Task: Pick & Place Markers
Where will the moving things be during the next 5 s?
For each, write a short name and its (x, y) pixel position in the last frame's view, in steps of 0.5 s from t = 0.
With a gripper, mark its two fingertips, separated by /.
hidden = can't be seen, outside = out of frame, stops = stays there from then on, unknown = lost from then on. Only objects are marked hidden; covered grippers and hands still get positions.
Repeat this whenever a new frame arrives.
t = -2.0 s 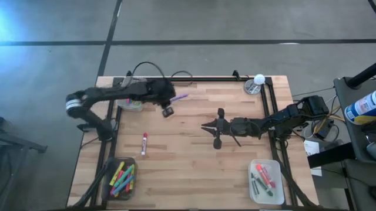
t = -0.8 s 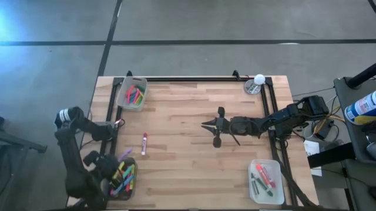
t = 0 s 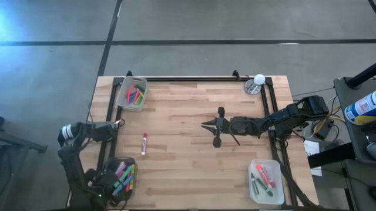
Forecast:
white marker with red cap: (144, 144) (144, 144) (144, 144) (144, 144) (143, 144) (142, 144) (160, 138) (177, 135) (181, 135) (185, 134) (191, 133)
robot's left gripper: (107, 181)/(109, 184) (113, 187)/(116, 193) (143, 155)/(145, 157) (145, 141)/(145, 141) (142, 139)/(146, 142) (142, 140)/(145, 142) (158, 131)/(159, 133) (179, 131)/(179, 133) (182, 132)/(182, 135) (183, 132)/(183, 135) (177, 129)/(177, 133)
robot's right gripper: (201, 126)/(201, 124) (201, 126)/(201, 124) (201, 126)/(201, 124) (201, 126)/(202, 125) (202, 127)/(202, 125) (202, 127)/(202, 125) (202, 128)/(202, 126) (197, 129)/(197, 127) (183, 141)/(183, 133) (177, 140)/(177, 134) (185, 137)/(185, 135)

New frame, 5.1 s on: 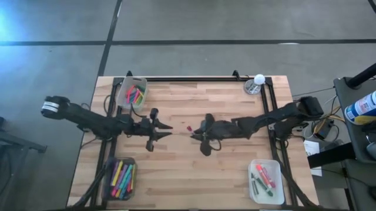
white marker with red cap: (193, 132) (230, 141) (250, 155) hidden hidden (258, 188) stops
robot's left gripper: (173, 128)/(173, 132) (158, 129)/(158, 130) (155, 128)/(155, 128) (150, 126)/(150, 126) (147, 124)/(147, 124) (147, 125)/(147, 125) (148, 125)/(148, 125) (148, 121)/(148, 121) (146, 110)/(146, 110) stops
robot's right gripper: (190, 136)/(190, 134) (231, 144)/(233, 143) (259, 173)/(261, 172) (263, 186)/(265, 185) (267, 192)/(272, 188) (250, 178)/(252, 176) (202, 150)/(202, 150) (203, 129)/(203, 129) (224, 111)/(224, 111) (235, 106)/(235, 106) (239, 106)/(239, 106)

